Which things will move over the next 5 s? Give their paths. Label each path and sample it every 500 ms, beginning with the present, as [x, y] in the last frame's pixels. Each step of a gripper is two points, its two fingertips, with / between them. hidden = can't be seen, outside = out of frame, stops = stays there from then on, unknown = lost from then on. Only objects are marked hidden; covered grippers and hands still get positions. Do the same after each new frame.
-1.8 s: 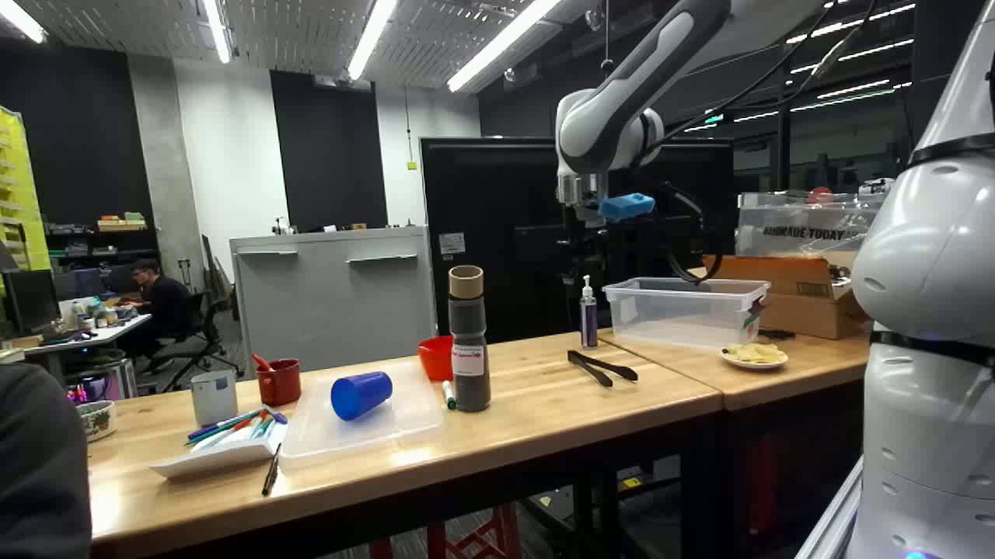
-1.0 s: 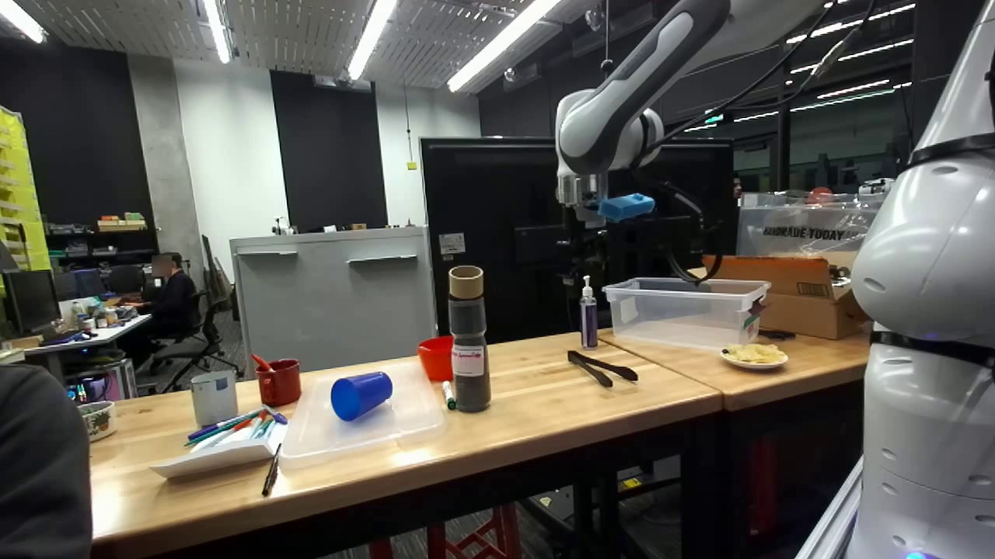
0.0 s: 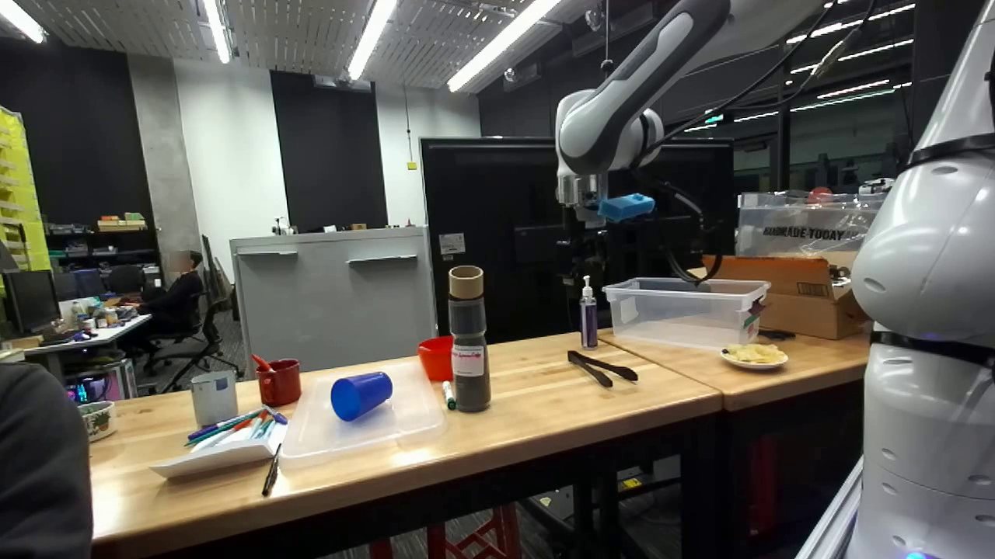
gripper: [596, 287]/[573, 299] [596, 287]/[573, 299] [600, 283]/[572, 293] [621, 283]/[593, 292] [646, 298]/[618, 301] [656, 302]/[633, 303] [656, 301]/[633, 301] [656, 301]/[633, 301] [651, 298]/[629, 298] [637, 282]/[617, 278] [625, 302]/[600, 301]

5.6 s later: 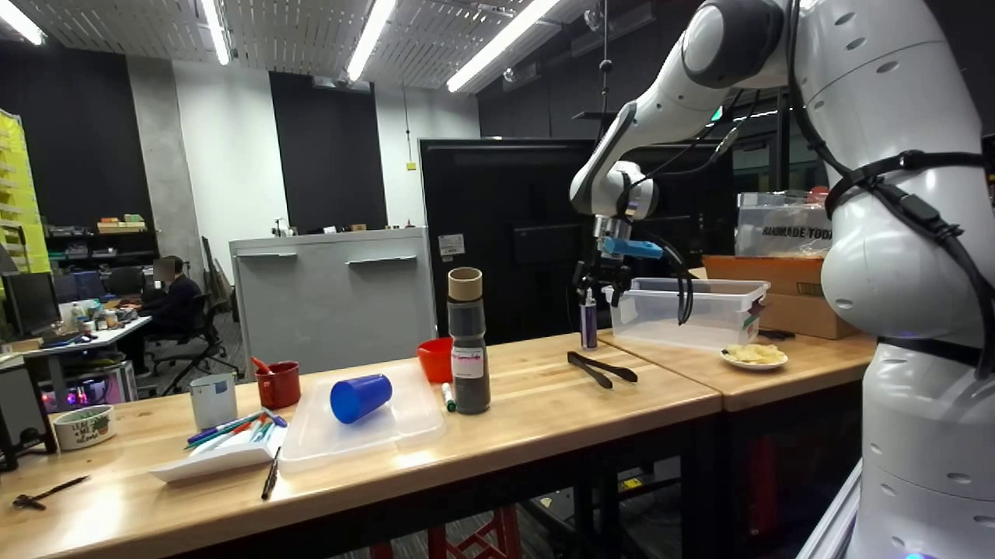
gripper: [613, 307]/[583, 305] [612, 319]/[582, 319] [613, 327]/[584, 329] [614, 341]/[584, 343] [600, 341]/[571, 344] [607, 346]/[578, 349] [613, 348]/[584, 351] [608, 353]/[579, 356] stops

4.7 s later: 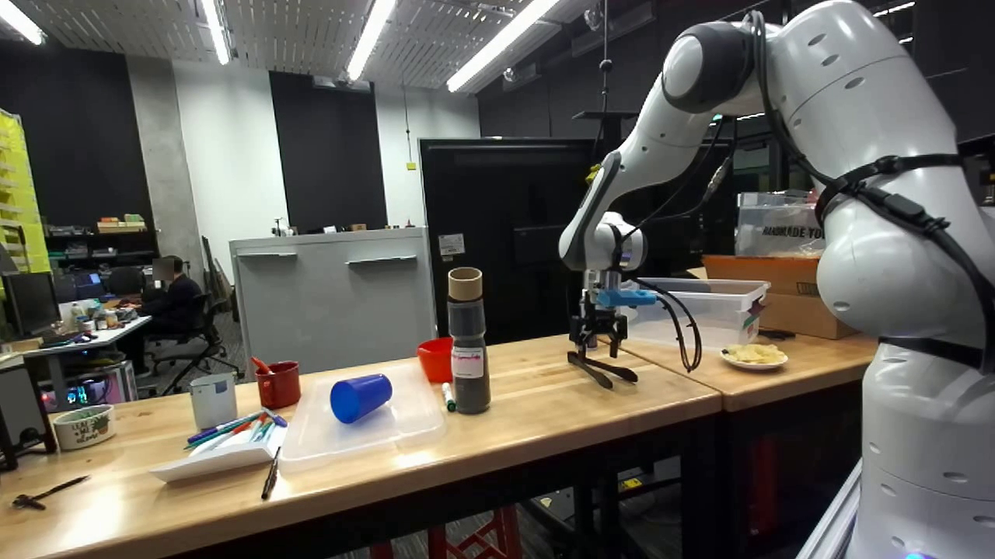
black kitchen tongs: [602, 368] [602, 368] [602, 368] [602, 368] [603, 368] [603, 368] [601, 368] [600, 360] [599, 350] [599, 337] [594, 315]
gripper: [612, 357]/[583, 361] [612, 357]/[583, 361] [612, 360]/[583, 363] [617, 366]/[588, 369] [615, 363]/[587, 367] [606, 366]/[586, 369] [598, 369]/[587, 371] [598, 363]/[588, 364] [600, 353]/[588, 354] [597, 334]/[585, 335] [596, 309]/[583, 309]

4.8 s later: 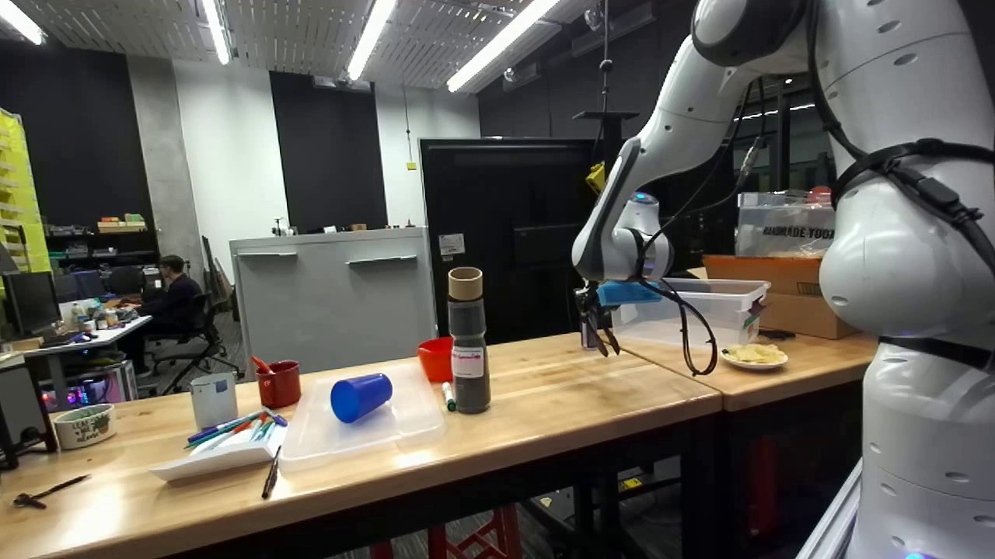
black kitchen tongs: [599, 325] [588, 301] [572, 290] [563, 286] [563, 286] [563, 286] [563, 285] [563, 285] [561, 281] [552, 260] [537, 243]
gripper: [597, 320]/[584, 321] [592, 294]/[580, 294] [573, 284]/[560, 283] [565, 282]/[553, 282] [565, 283]/[554, 283] [565, 283]/[554, 283] [565, 283]/[554, 283] [565, 283]/[554, 283] [566, 278]/[555, 278] [555, 248]/[545, 248] [536, 236]/[525, 235]

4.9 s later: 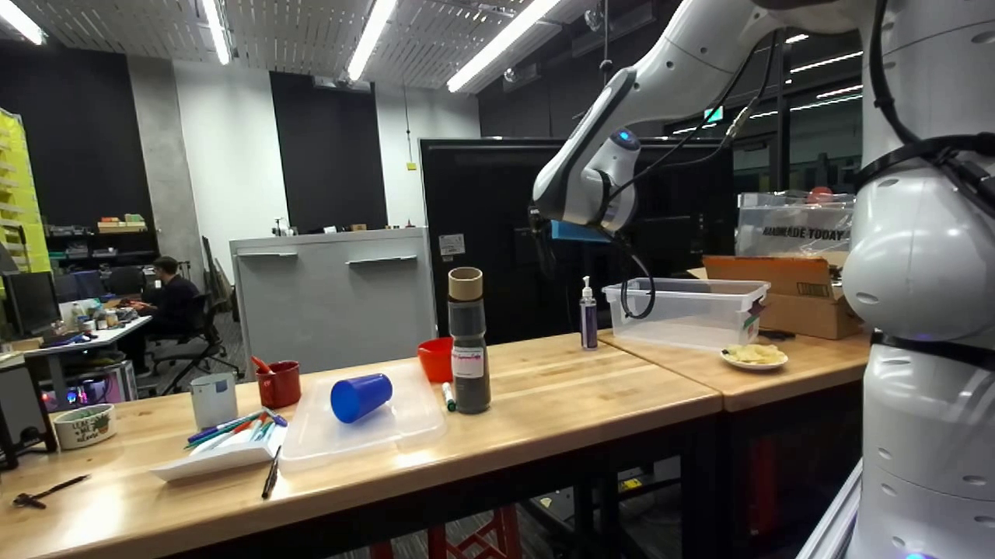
black kitchen tongs: [543, 244] [522, 241] [504, 239] [506, 240] [508, 241] [502, 236] [489, 229] [473, 225] [466, 223] [455, 212] [458, 199]
gripper: [543, 236]/[533, 235] [511, 236]/[500, 233] [511, 236]/[500, 233] [511, 237]/[500, 233] [514, 238]/[502, 234] [517, 226]/[506, 222] [491, 224]/[480, 222] [474, 221]/[462, 220] [467, 218]/[453, 217] [457, 208]/[443, 207] [456, 191]/[442, 189]

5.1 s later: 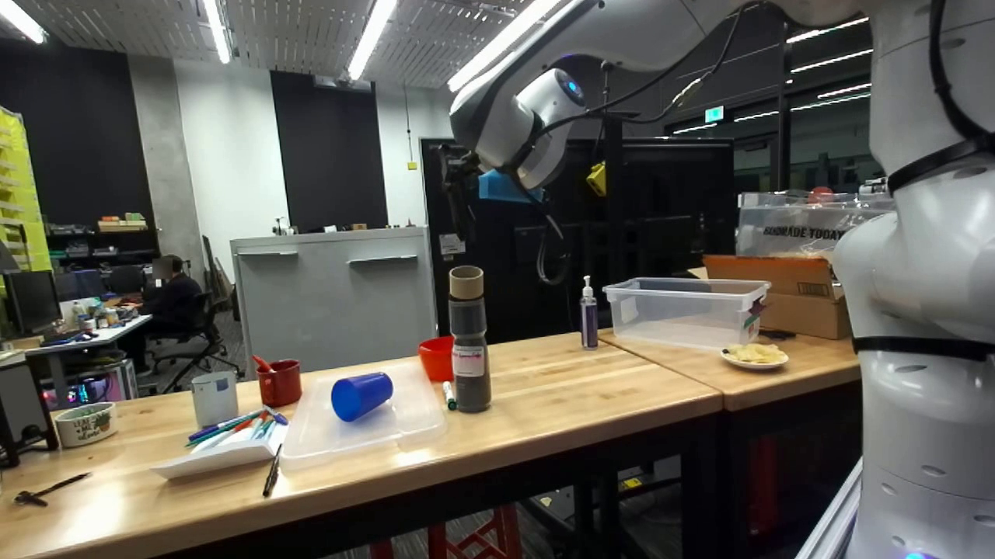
black kitchen tongs: [459, 197] [464, 201] [470, 205] [474, 199] [473, 196] [466, 203] [463, 206] [463, 201] [465, 206] [461, 213] [458, 219]
gripper: [457, 190]/[443, 189] [465, 199]/[452, 197] [469, 207]/[455, 207] [472, 201]/[458, 200] [473, 197]/[460, 197] [465, 205]/[452, 206] [464, 210]/[450, 212] [463, 203]/[450, 205] [465, 207]/[452, 210] [462, 214]/[449, 217] [459, 220]/[445, 224]

